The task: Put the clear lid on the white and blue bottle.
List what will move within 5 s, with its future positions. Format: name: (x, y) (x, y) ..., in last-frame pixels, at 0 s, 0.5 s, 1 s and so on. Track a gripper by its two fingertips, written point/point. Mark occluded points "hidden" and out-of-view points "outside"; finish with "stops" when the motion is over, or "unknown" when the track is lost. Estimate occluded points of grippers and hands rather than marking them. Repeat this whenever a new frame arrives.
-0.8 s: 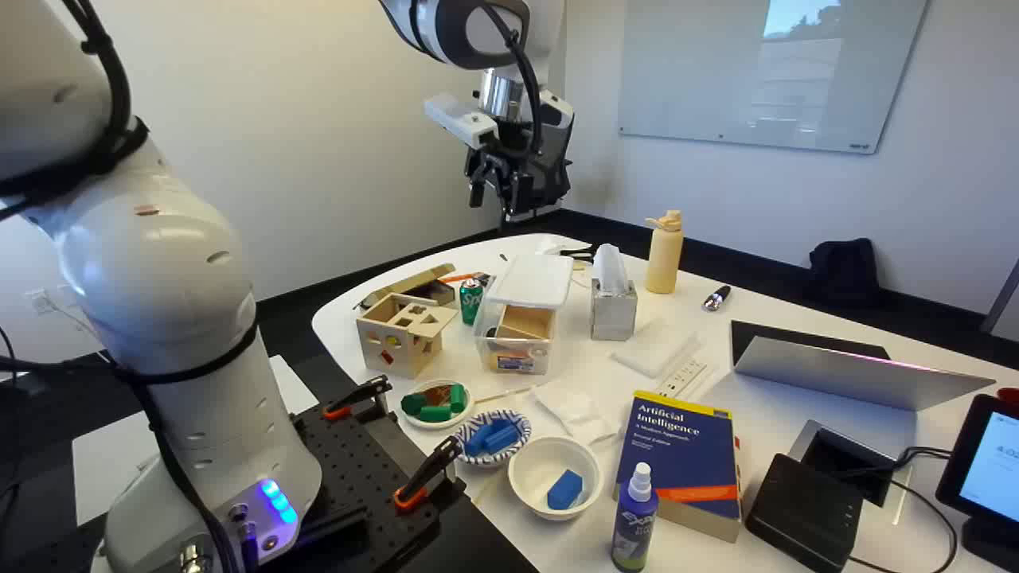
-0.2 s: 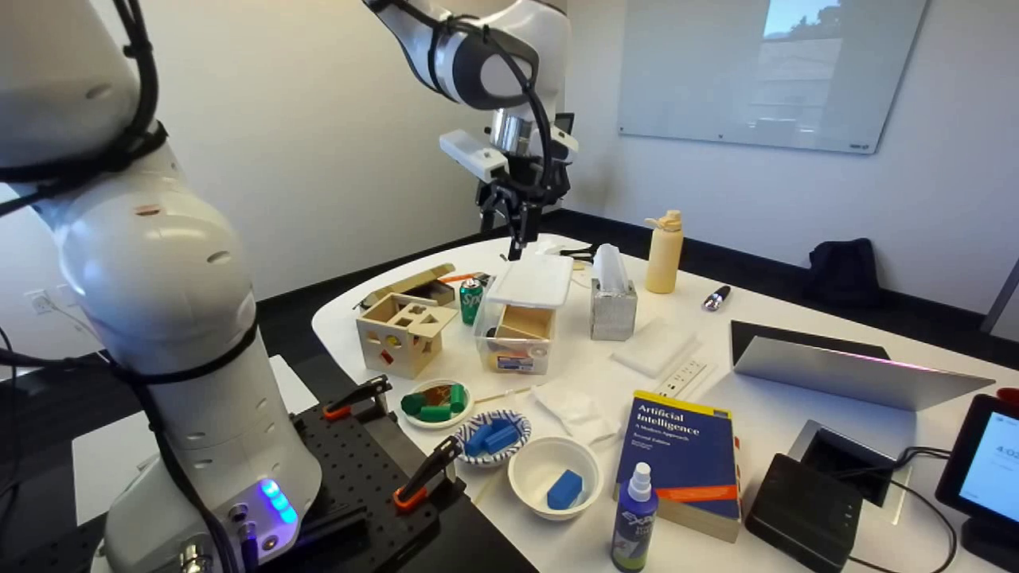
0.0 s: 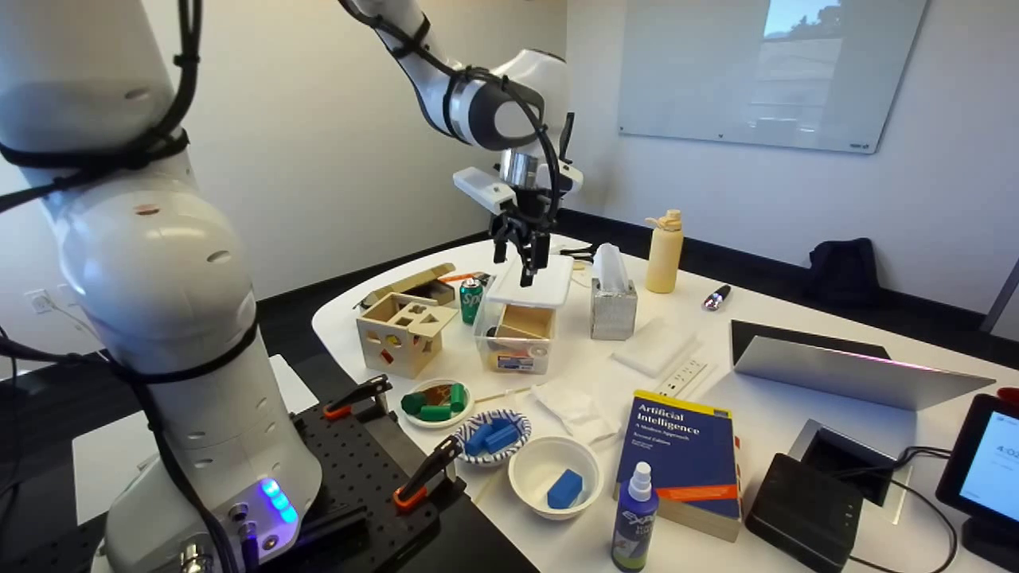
clear plastic lid: (524, 398) (524, 398) (524, 398) (524, 398) (524, 398) (515, 396) (508, 375) (509, 344) (539, 321) (566, 380) (553, 430)
gripper: (526, 285)/(500, 263) (529, 340)/(507, 320) (525, 371)/(505, 349) (527, 395)/(506, 372) (526, 401)/(505, 377) (519, 402)/(508, 389) (510, 392)/(505, 384) (508, 345)/(504, 337) (543, 316)/(541, 309) (571, 377)/(571, 368) (558, 427)/(560, 416)

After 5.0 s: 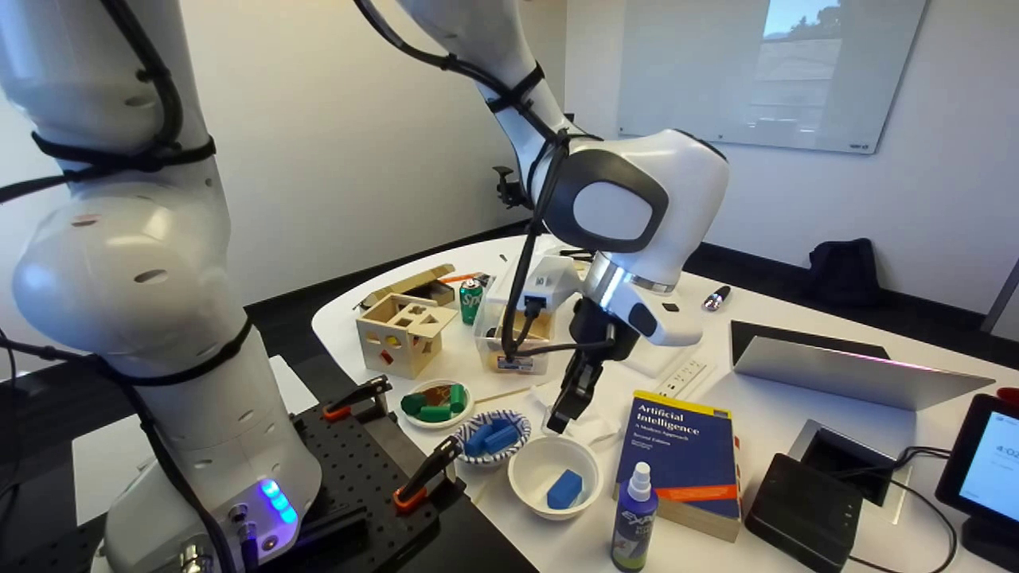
clear plastic lid: (553, 430) (583, 472) (610, 460) (629, 454) (635, 461) (645, 464) (658, 467) (662, 468) (652, 475) (647, 475) (644, 481)
gripper: (558, 427)/(560, 416) (589, 474)/(592, 460) (616, 465)/(618, 449) (632, 451)/(633, 435) (633, 461)/(635, 445) (642, 469)/(643, 453) (656, 475)/(656, 459) (663, 475)/(662, 459) (646, 479)/(647, 463) (645, 482)/(646, 466) (642, 479)/(641, 441)

